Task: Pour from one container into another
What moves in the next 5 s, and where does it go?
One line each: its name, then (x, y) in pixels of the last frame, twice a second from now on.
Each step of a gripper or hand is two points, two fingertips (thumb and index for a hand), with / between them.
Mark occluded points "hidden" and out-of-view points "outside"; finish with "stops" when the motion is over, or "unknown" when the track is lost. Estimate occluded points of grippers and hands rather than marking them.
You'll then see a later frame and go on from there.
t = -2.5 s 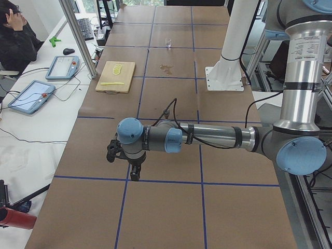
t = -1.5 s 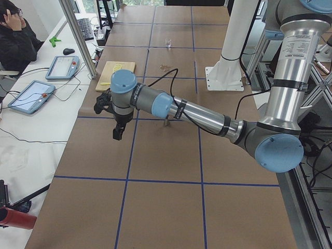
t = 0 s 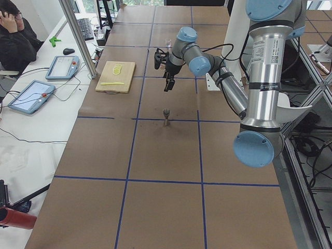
person's hand: (1, 17)/(1, 12) (1, 17)/(1, 13) (1, 18)/(1, 14) (1, 20)/(2, 16) (1, 22)/(3, 18) (1, 22)/(3, 18) (1, 22)/(4, 18) (1, 22)/(3, 18) stops
robot's left gripper: (166, 91)/(165, 79) (181, 95)/(177, 85) (191, 107)/(186, 97) (192, 117)/(186, 107) (190, 118)/(184, 107) (187, 120)/(182, 109) (183, 121)/(179, 110) (180, 123)/(175, 114) (174, 124)/(170, 115) (167, 120)/(163, 112) (166, 121)/(162, 113)
robot's right gripper: (167, 0)/outside outside outside (166, 0)/outside (169, 7)/(170, 4) (171, 15)/(172, 12) (173, 23)/(174, 19) (175, 26)/(176, 22) stops

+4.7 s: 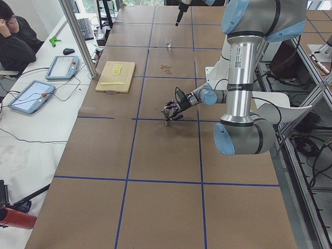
steel jigger: (167, 117) (167, 117) (167, 117) (166, 117) (166, 116) (162, 109) (158, 97) (156, 84) (155, 70) (154, 65) (154, 68)
person's hand: (1, 23)/(2, 20) (1, 23)/(2, 20) (1, 23)/(2, 20) (1, 23)/(2, 20) (1, 23)/(2, 20) (1, 23)/(2, 19) (1, 22)/(2, 19) outside outside (1, 19)/(5, 11) (1, 19)/(5, 11)
robot's left gripper: (166, 120)/(162, 112) (165, 121)/(162, 114) (165, 121)/(161, 115) (164, 122)/(161, 116) (162, 122)/(161, 119) (158, 116)/(157, 114) (154, 103)/(153, 101) (151, 83)/(150, 81) (150, 69)/(150, 67) stops
robot's right gripper: (177, 26)/(178, 22) (177, 26)/(178, 22) (177, 26)/(178, 22) (177, 26)/(178, 22) (177, 26)/(178, 22) (177, 26)/(178, 22) (177, 26)/(178, 22) (176, 28)/(177, 23) (175, 30)/(176, 25) (175, 34)/(175, 29) (174, 40)/(174, 34)

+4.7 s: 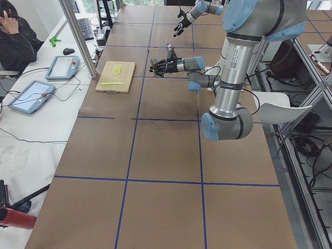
steel jigger: (154, 67) (154, 68) (155, 69) (155, 70) (155, 71) (155, 72) (155, 71) (158, 71) (160, 70) (164, 67) (169, 63)
small clear glass cup: (168, 44) (168, 44) (168, 44) (168, 44) (168, 44) (168, 44) (168, 43) (167, 42) (166, 41) (165, 39) (163, 37)
robot's left gripper: (150, 71)/(150, 69) (150, 72)/(151, 70) (150, 72)/(151, 70) (150, 73)/(151, 71) (150, 73)/(151, 72) (150, 74)/(151, 73) (150, 74)/(151, 72) (150, 74)/(151, 72) (154, 73)/(155, 72) (162, 67)/(163, 66) (168, 62)/(170, 61)
robot's right gripper: (174, 36)/(175, 31) (173, 41)/(174, 35) (171, 45)/(172, 38) (171, 46)/(172, 39) (168, 45)/(170, 38) (167, 47)/(168, 40) (166, 46)/(167, 41) (165, 45)/(166, 42) (165, 43)/(165, 39) (163, 42)/(162, 38) (162, 40)/(160, 35)

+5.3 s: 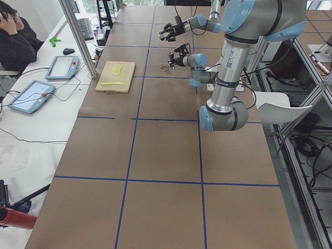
person's hand: (1, 20)/(1, 14) (1, 20)/(1, 15) (1, 20)/(1, 15) (1, 21)/(1, 16) (1, 21)/(1, 17) (1, 22)/(1, 17) (1, 22)/(1, 18) (1, 22)/(2, 18) (1, 21)/(2, 16) (5, 19)/(8, 14) (15, 17)/(20, 14)

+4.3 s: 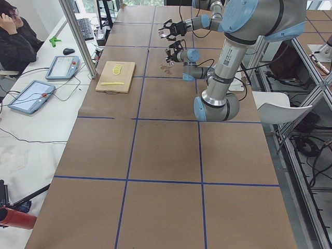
person's hand: (1, 20)/(3, 14) (10, 18)/(14, 14) (20, 16)/(26, 14) (28, 15)/(36, 13) (19, 18)/(23, 13) (12, 21)/(14, 12) (9, 22)/(11, 12) (6, 17)/(8, 12) (5, 17)/(7, 12) (3, 17)/(5, 12) (2, 18)/(5, 13)

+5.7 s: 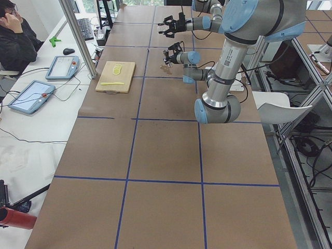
steel jigger: (168, 59) (162, 62) (156, 66) (151, 72) (148, 84) (148, 95) (148, 105) (150, 112) (153, 116) (158, 118) (161, 119)
small clear glass cup: (161, 29) (161, 32) (160, 35) (159, 36) (160, 35) (159, 35) (160, 35) (163, 36) (165, 36) stops
person's hand: (2, 19)/(6, 14) (6, 19)/(11, 13) (11, 19)/(15, 13) (13, 18)/(17, 13) (10, 18)/(16, 13) (8, 17)/(13, 12) (6, 17)/(11, 12) stops
robot's left gripper: (164, 60)/(166, 59) (157, 60)/(159, 59) (151, 69)/(153, 67) (147, 75)/(148, 73) (145, 91)/(144, 89) (145, 101)/(144, 99) (145, 113)/(143, 110) (146, 120)/(144, 117) (152, 126)/(150, 124) (156, 126)/(154, 124) (158, 128)/(153, 123)
robot's right gripper: (158, 32)/(157, 25) (157, 34)/(156, 29) (156, 38)/(155, 34) (157, 40)/(157, 36) (156, 38)/(157, 35) (155, 37)/(156, 35) (156, 36)/(158, 34) (160, 38)/(162, 36) (163, 38)/(164, 35) stops

